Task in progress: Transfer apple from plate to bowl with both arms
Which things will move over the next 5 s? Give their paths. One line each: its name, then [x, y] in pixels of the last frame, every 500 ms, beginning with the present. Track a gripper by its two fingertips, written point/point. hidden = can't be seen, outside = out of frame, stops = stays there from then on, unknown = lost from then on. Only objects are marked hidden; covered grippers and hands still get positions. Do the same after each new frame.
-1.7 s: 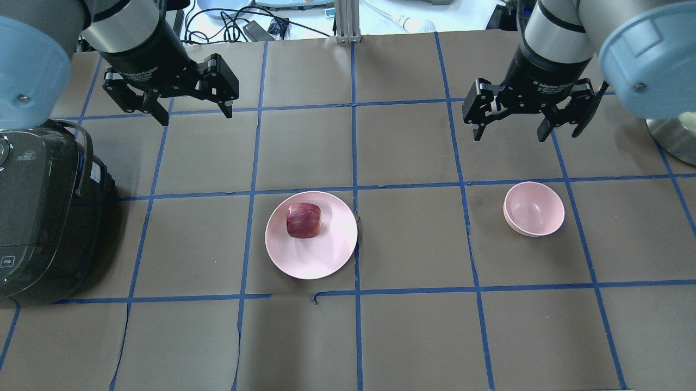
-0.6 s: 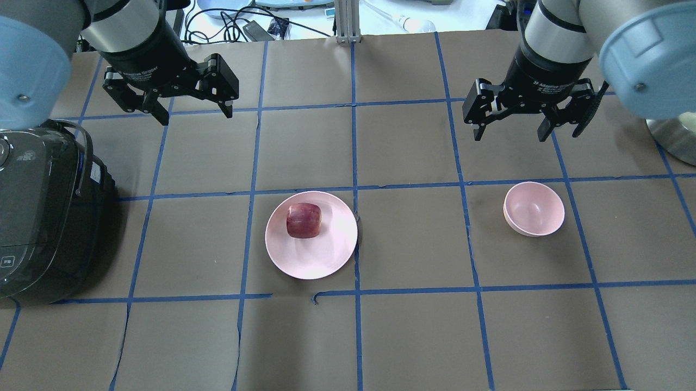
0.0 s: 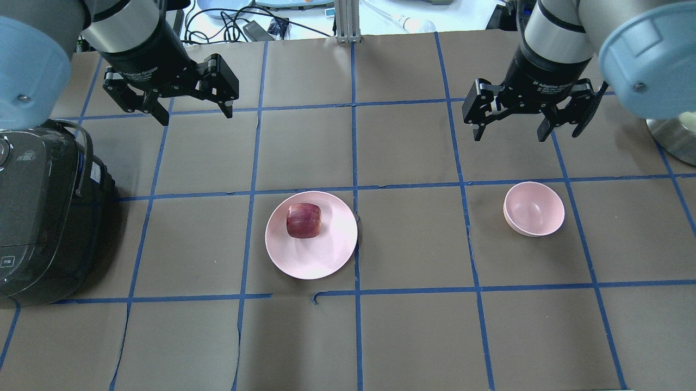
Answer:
red apple: [303, 220] [303, 220] [303, 220] [303, 220] [303, 220] [303, 220] [303, 220] [303, 220] [304, 220] [305, 214] [307, 198]
small pink bowl: [534, 209] [534, 209] [534, 209] [534, 209] [534, 209] [534, 209] [534, 209] [534, 209] [533, 209] [516, 205] [483, 198]
robot's left gripper: [169, 120]/[227, 113] [168, 121]/[226, 114] [168, 122]/[227, 115] [186, 148]/[241, 141] [240, 188]/[287, 182] [265, 205]/[307, 198] [282, 212]/[323, 206] [284, 216]/[324, 213] [286, 224]/[323, 222] [291, 217]/[322, 215] [294, 198]/[325, 195]
robot's right gripper: [477, 136]/[536, 137] [478, 137]/[537, 138] [478, 137]/[536, 138] [479, 137]/[536, 139] [526, 135]/[576, 131] [551, 175]/[591, 170] [535, 202]/[570, 198] [536, 209]/[561, 206] [547, 210]/[549, 210] [541, 207]/[543, 207] [499, 199]/[501, 199]

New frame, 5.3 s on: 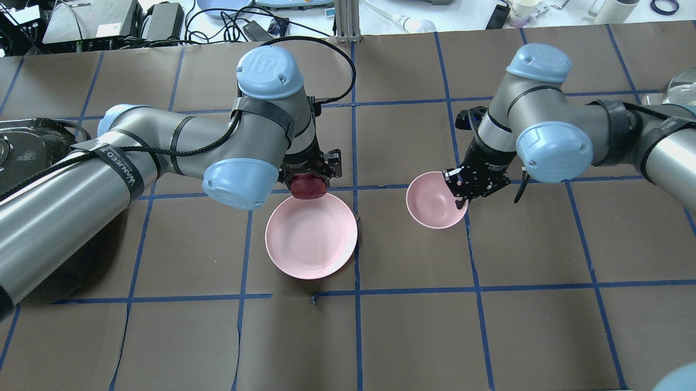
red apple: [308, 182] [312, 170] [318, 172] [328, 177] [351, 187] [392, 197] [421, 205] [422, 210] [420, 214] stops
small pink bowl: [436, 200] [409, 210] [413, 211] stops
robot's left gripper: [293, 186]/[326, 183] [296, 173]/[330, 167] [302, 177]/[335, 169] [313, 183]/[346, 174] [330, 194]/[363, 183] [374, 205]/[405, 192] [406, 211]/[436, 198] [406, 218]/[435, 205] [401, 218]/[436, 203] [387, 202]/[428, 187] [354, 185]/[402, 172]
robot's right gripper: [462, 204]/[464, 204] [431, 214]/[432, 215] [435, 216]/[437, 216] [433, 214]/[446, 215] [439, 184]/[478, 186] [468, 149]/[514, 149] [479, 131]/[528, 129] [481, 127]/[531, 126] [483, 126]/[533, 124] [487, 126]/[537, 125] [490, 124]/[541, 123]

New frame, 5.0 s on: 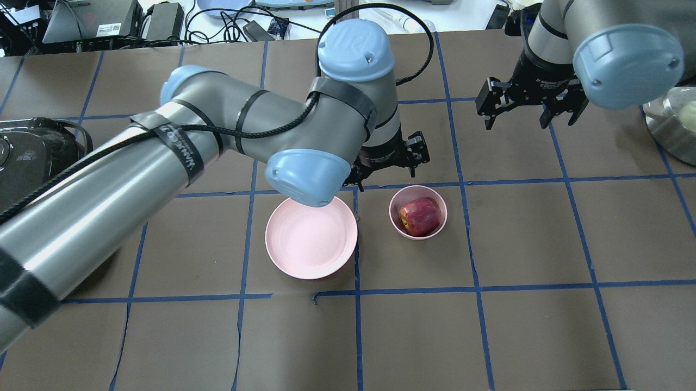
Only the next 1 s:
robot's left gripper: [354, 185]/[402, 172] [274, 172]/[332, 167] [181, 140]/[241, 137]

